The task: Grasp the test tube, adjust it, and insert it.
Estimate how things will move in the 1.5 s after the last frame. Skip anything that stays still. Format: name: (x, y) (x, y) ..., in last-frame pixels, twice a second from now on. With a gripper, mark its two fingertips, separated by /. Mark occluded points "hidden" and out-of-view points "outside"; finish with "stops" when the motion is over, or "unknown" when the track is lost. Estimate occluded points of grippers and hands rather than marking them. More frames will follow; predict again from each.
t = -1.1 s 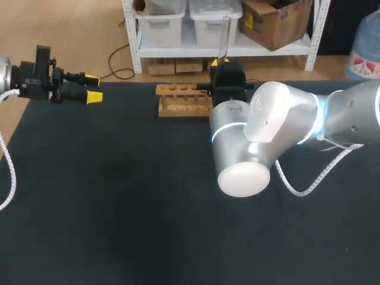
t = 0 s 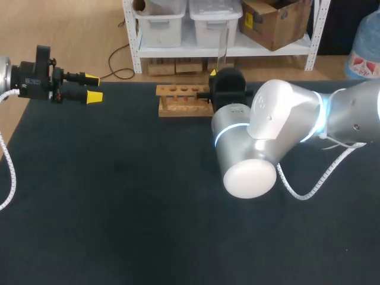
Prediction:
clear glass test tube: (221, 60) (220, 63) (219, 71) (218, 77)
robot's right gripper: (217, 73)/(224, 73) (215, 77)/(222, 77) (213, 77)/(224, 76) (206, 74)/(230, 73)

